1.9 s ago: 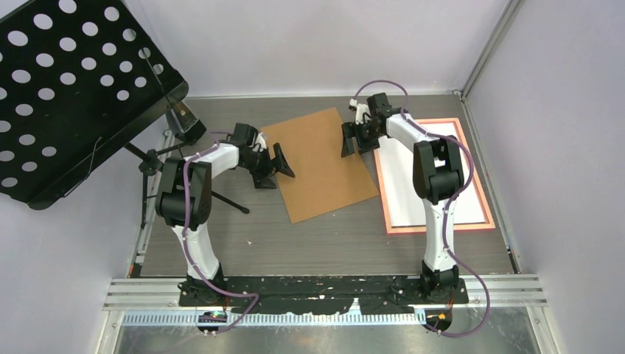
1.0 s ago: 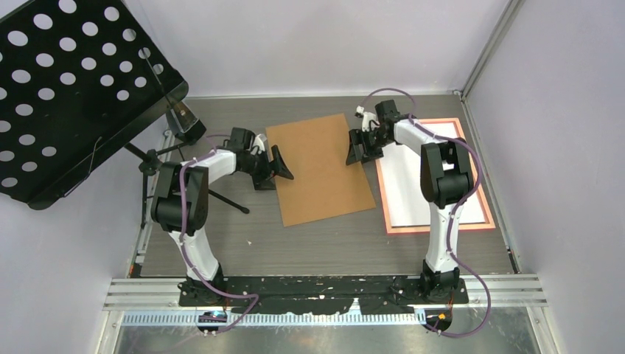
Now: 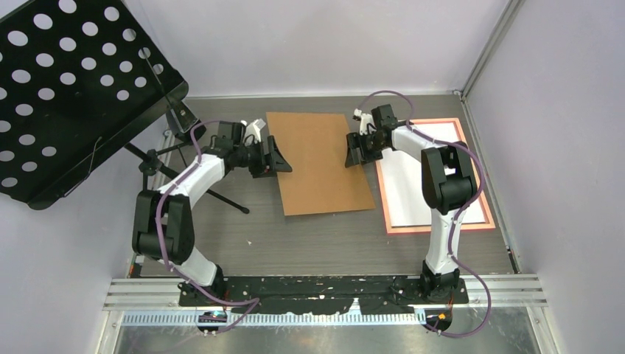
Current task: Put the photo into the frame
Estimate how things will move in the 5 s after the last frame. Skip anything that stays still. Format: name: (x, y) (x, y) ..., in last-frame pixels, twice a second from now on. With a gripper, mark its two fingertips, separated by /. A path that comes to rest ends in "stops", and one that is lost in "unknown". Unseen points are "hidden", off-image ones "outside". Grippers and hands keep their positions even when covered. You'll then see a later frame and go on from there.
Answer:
brown backing board: (318, 162) (320, 157) (322, 151) (324, 145) (325, 143) (324, 144) (312, 145) (300, 146) (311, 151) (322, 156) (329, 161)
robot's left gripper: (278, 174)/(292, 169) (282, 166)/(296, 162) (288, 153)/(303, 148) (294, 138)/(310, 133) (314, 144)/(325, 142) (312, 145)/(313, 145) (304, 139)/(304, 139) (294, 140)/(294, 140) (310, 156)/(311, 157) (331, 157)/(333, 158) (342, 163)/(357, 175)
robot's right gripper: (346, 167)/(360, 164) (343, 168)/(358, 165) (340, 166)/(352, 165) (336, 165)/(347, 163) (331, 171)/(340, 172) (332, 174)/(341, 175) (343, 145)/(356, 144) (344, 131)/(355, 132) (340, 122)/(350, 127) (348, 124)/(360, 129) (353, 134)/(367, 143)

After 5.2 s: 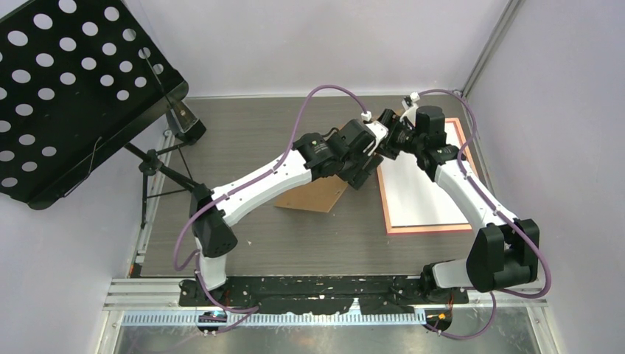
brown backing board: (331, 163) (339, 164) (356, 161) (381, 160) (412, 163) (452, 167) (461, 179) stops
robot's left gripper: (341, 163)/(361, 179) (342, 160)/(365, 178) (326, 153)/(349, 171) (305, 152)/(328, 166) (318, 154)/(340, 162) (337, 161)/(360, 163) (362, 177)/(384, 180) (365, 190)/(386, 196) (368, 188)/(388, 195) (371, 190)/(390, 198) (371, 194)/(380, 197)
robot's right gripper: (355, 138)/(368, 147) (368, 145)/(375, 150) (393, 145)/(393, 146) (420, 144)/(420, 144) (454, 150)/(455, 150) (497, 156)/(497, 156) (509, 168)/(509, 168) stops

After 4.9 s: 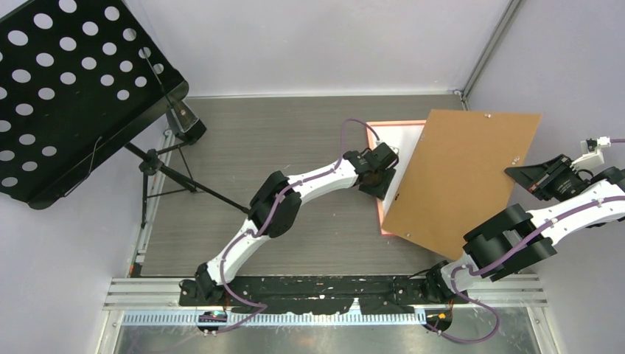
brown backing board: (462, 181) (456, 180) (440, 181) (432, 186) (416, 189) (405, 179) (394, 172) (380, 172) (369, 173) (363, 175) (358, 178)
orange picture frame: (423, 175) (400, 185) (386, 192) (374, 187) (367, 186) (357, 182) stops
white photo sheet: (423, 174) (400, 184) (386, 191) (374, 186) (367, 185) (357, 181) stops
robot's left gripper: (373, 193)/(382, 197) (349, 194)/(349, 194) (332, 193)/(332, 194) (318, 191)/(319, 191) (314, 192)/(314, 192) (308, 192)/(308, 192) stops
robot's right gripper: (509, 170)/(509, 170) (502, 168)/(502, 168) (489, 164)/(489, 164) (486, 166)/(486, 166) (457, 165)/(458, 165) (447, 154)/(447, 155) (434, 148)/(434, 148) (419, 149)/(419, 149) (407, 151)/(407, 152) (401, 154)/(401, 155) (399, 161)/(399, 161)

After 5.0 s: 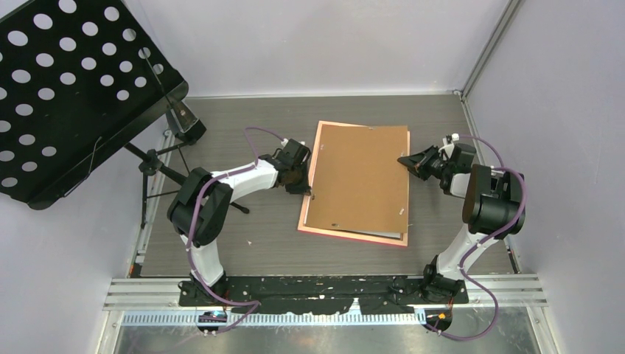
brown backing board: (358, 178) (357, 179) (357, 182) (356, 183) (356, 183) (356, 183) (356, 183) (356, 183) (356, 183) (353, 186) (343, 194)
orange picture frame: (357, 182) (357, 182) (357, 183) (356, 184) (356, 184) (356, 184) (356, 184) (356, 184) (356, 184) (353, 186) (343, 194)
robot's left gripper: (308, 193)/(309, 193) (307, 193)/(310, 193) (305, 194)/(315, 193) (305, 194)/(315, 193) (305, 194)/(315, 193) (305, 194)/(315, 193) (301, 195)/(320, 193) (300, 195)/(324, 192) (300, 195)/(322, 192) (287, 186)/(309, 183) (281, 184)/(302, 182)
robot's right gripper: (399, 161)/(399, 162) (398, 162)/(398, 163) (396, 165)/(397, 166) (391, 165)/(401, 173) (389, 164)/(404, 172) (392, 163)/(410, 167) (394, 166)/(414, 169) (394, 171)/(412, 173) (398, 175)/(408, 176) (401, 175)/(405, 175) (386, 179)/(390, 179)

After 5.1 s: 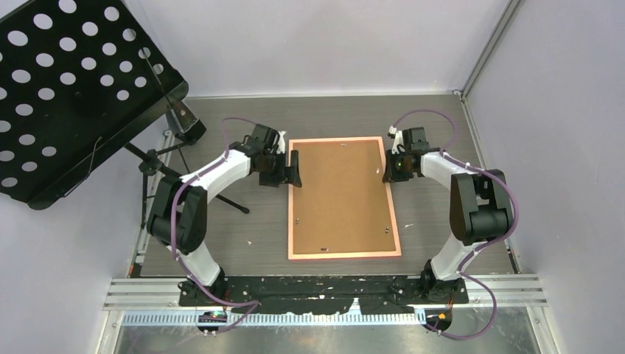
robot's left gripper: (279, 186)/(300, 184) (272, 190)/(292, 189) (276, 195)/(291, 194) (286, 198)/(296, 198) (289, 199)/(294, 199) stops
robot's right gripper: (385, 181)/(388, 181) (379, 185)/(393, 184) (377, 174)/(393, 172) (378, 170)/(391, 169) (378, 170)/(391, 169) (379, 171)/(392, 170) (377, 169)/(390, 169) (375, 173)/(388, 172) stops

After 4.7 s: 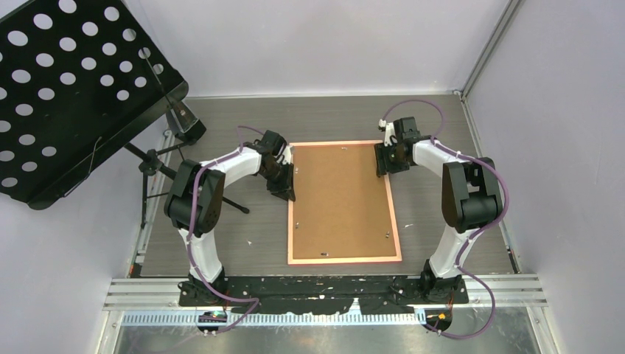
robot's left gripper: (291, 199)/(294, 199) (291, 199)/(294, 199) (291, 199)/(294, 199) (291, 199)/(294, 199) (291, 199)/(294, 198) (292, 195)/(295, 195) (291, 186)/(294, 185) stops
robot's right gripper: (378, 175)/(390, 172) (380, 175)/(389, 173) (384, 175)/(389, 173) (384, 175)/(390, 173) (382, 168)/(396, 163) (388, 201)/(400, 193) (389, 209)/(400, 200) (387, 222)/(399, 210) (383, 226)/(395, 213) stops

